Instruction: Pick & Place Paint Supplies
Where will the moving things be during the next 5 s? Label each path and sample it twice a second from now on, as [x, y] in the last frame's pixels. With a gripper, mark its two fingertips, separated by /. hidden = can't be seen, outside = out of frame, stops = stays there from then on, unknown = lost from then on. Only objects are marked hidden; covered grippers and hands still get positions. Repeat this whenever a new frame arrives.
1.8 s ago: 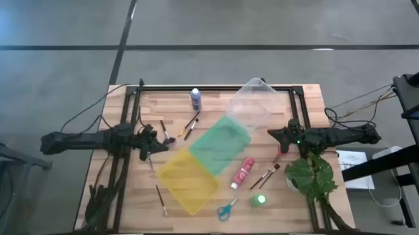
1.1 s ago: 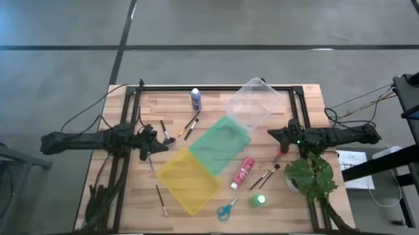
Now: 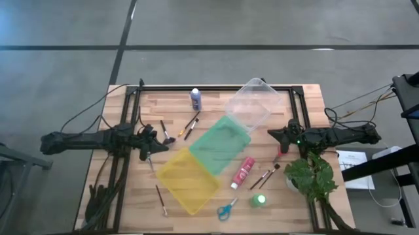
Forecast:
robot's left gripper: [169, 150]/[169, 150] [169, 150]/[169, 150] [169, 150]/[169, 150] [169, 150]/[169, 150] [170, 134]/[170, 134] [137, 103]/[137, 103] [148, 75]/[153, 84] [172, 102]/[174, 119] [177, 117]/[177, 135] [170, 109]/[171, 127] [165, 105]/[167, 123]
robot's right gripper: [267, 132]/[267, 132] [267, 132]/[267, 132] [267, 126]/[267, 126] [271, 119]/[270, 119] [276, 113]/[276, 113] [276, 111]/[276, 111] [275, 107]/[275, 107] [269, 120]/[269, 119] [267, 159]/[267, 159] [254, 161]/[253, 159] [258, 168]/[253, 159]

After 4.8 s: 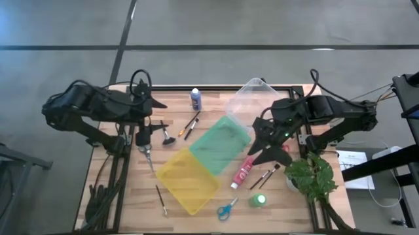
green paint bottle: [258, 200] [258, 200] [258, 200] hidden hidden hidden hidden hidden hidden hidden [247, 128]
robot's right gripper: [254, 165]/[250, 156] [265, 189]/[259, 179] [267, 199]/[262, 185] [262, 212]/[261, 198] [263, 210]/[262, 196] [263, 208]/[264, 194] [261, 208]/[261, 194] [259, 204]/[261, 192] [261, 202]/[262, 197] [259, 191]/[260, 186] [252, 119]/[254, 115]

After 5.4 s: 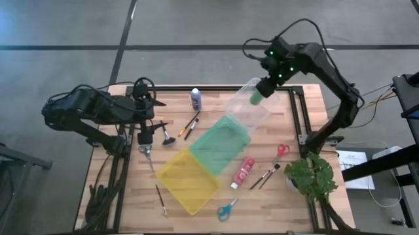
green paint bottle: [258, 95] [260, 98] [257, 100] [253, 101] stops
robot's right gripper: [262, 89]/[265, 86] [259, 93]/[262, 90] [255, 96]/[258, 93] [253, 96]/[256, 93] [253, 98]/[255, 95] [252, 98]/[259, 90] [255, 99]/[263, 93] [255, 140]/[259, 130] [253, 181]/[247, 167] [244, 188]/[236, 176] [237, 194]/[228, 184]

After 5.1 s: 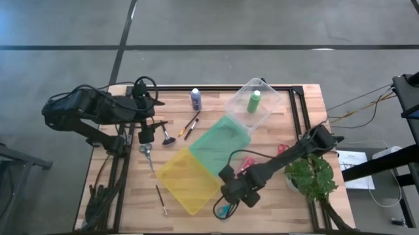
pink paint bottle: [243, 172] [245, 171] [246, 168] [245, 164] [245, 164] hidden hidden [245, 164] [247, 161] [244, 164] [254, 183]
robot's right gripper: [237, 194]/[228, 185] [239, 193]/[232, 185] [240, 188]/[238, 186] [230, 184]/[230, 184] [243, 181]/[243, 181] [249, 181]/[243, 174] [251, 185]/[241, 182] [249, 183]/[240, 180] [247, 179]/[239, 176] [240, 181]/[236, 179] [245, 204]/[240, 200]

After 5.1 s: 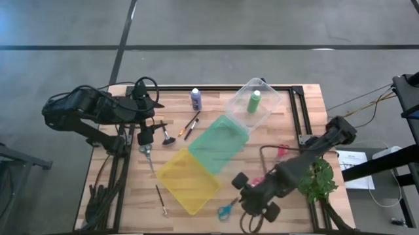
pink paint bottle: [256, 187] [231, 160] [211, 139] [205, 134] [203, 133] [203, 128] [203, 130] [201, 130] [198, 130] [195, 129] [194, 129]
robot's left gripper: [164, 106]/[167, 124] [176, 111]/[177, 129] [190, 125]/[190, 142] [206, 132]/[203, 150] [206, 132]/[203, 148] [199, 137]/[199, 139] [197, 136]/[197, 136] [189, 132]/[189, 132] [185, 130]/[185, 130] [177, 125]/[177, 126] [177, 130]/[177, 130]
robot's right gripper: [245, 206]/[241, 202] [218, 164]/[217, 157] [211, 138]/[212, 130] [214, 130]/[216, 122] [209, 131]/[211, 123] [212, 127]/[213, 119] [212, 128]/[213, 120] [210, 130]/[212, 121] stops

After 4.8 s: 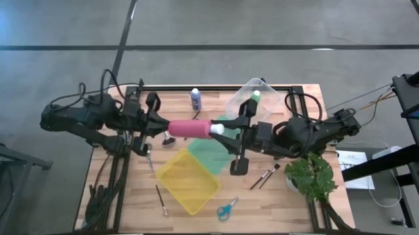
pink paint bottle: [194, 129] [193, 129] [219, 115] [251, 104] [253, 103] [251, 107] [254, 107] [258, 108] [261, 108] stops
robot's left gripper: [176, 126]/[176, 127] [177, 127]/[177, 128] [164, 115]/[164, 116] [160, 105]/[160, 106] [161, 100]/[161, 101] [166, 100]/[166, 101] [168, 99]/[168, 99] stops
robot's right gripper: [208, 131]/[209, 123] [208, 129]/[210, 121] [230, 109]/[233, 103] [250, 98]/[253, 93] [252, 95]/[255, 91] [252, 99]/[254, 96] [253, 98]/[256, 95] [257, 101]/[261, 98] [261, 100]/[264, 98] stops

